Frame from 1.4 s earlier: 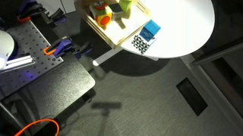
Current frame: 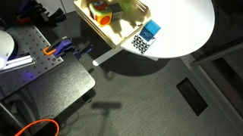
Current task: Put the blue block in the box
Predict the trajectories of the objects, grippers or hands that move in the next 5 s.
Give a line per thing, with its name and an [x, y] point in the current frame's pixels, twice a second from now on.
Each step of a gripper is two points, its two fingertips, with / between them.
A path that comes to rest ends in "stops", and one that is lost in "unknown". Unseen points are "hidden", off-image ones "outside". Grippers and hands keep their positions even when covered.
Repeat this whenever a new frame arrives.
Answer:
blue block: [150, 31] [150, 31] [150, 31] [150, 31] [150, 31] [150, 31] [150, 31] [149, 30] [138, 27] [129, 24] [128, 23]
robot gripper: outside outside outside [158, 1]/[174, 15] [152, 11]/[167, 28] [145, 20]/[160, 38] [143, 25]/[155, 39] [143, 24]/[154, 36] [139, 11]/[152, 25] [134, 0]/[149, 14] [130, 0]/[146, 6]

